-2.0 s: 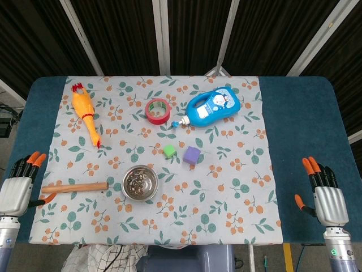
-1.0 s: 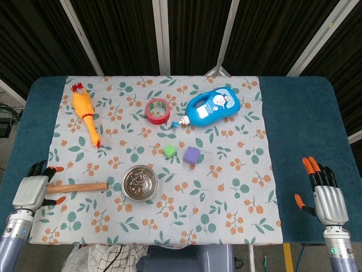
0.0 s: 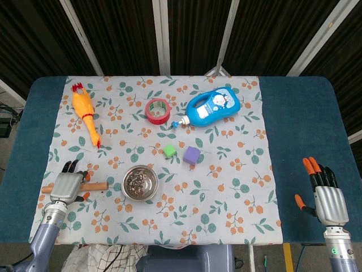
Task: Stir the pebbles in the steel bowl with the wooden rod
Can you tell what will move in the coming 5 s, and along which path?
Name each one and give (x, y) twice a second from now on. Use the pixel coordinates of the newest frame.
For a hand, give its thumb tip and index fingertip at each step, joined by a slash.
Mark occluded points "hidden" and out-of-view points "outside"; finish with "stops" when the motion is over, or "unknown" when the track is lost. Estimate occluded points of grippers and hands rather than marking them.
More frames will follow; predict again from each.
wooden rod: (75, 188) (75, 188) (75, 194) (79, 192) (83, 174) (99, 157) (119, 160) (131, 167) (138, 169) (139, 172) (139, 176)
left robot hand: (89, 193)/(88, 180) (92, 192)/(92, 181) (94, 190)/(94, 181) (97, 187)/(97, 177) (97, 171)/(97, 162) (109, 155)/(107, 144) (121, 162)/(118, 147) (131, 169)/(127, 153) (138, 171)/(134, 155) (140, 174)/(138, 159) (141, 177)/(140, 163)

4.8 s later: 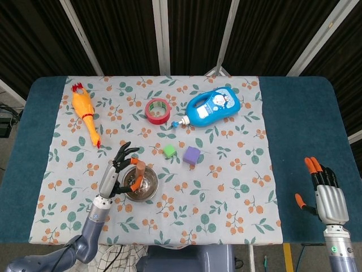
wooden rod: (140, 175) (139, 177) (139, 177) (142, 173) (141, 175) (139, 178) (136, 174) (123, 169) (88, 163) (77, 170) (81, 184)
left robot hand: (141, 176)/(140, 163) (141, 178)/(140, 164) (140, 178)/(140, 164) (143, 175)/(147, 162) (143, 176)/(142, 162) (140, 180)/(140, 166) (137, 176)/(139, 163) (126, 171)/(130, 159) (98, 167)/(102, 155) (89, 175)/(92, 165) (96, 190)/(101, 180)

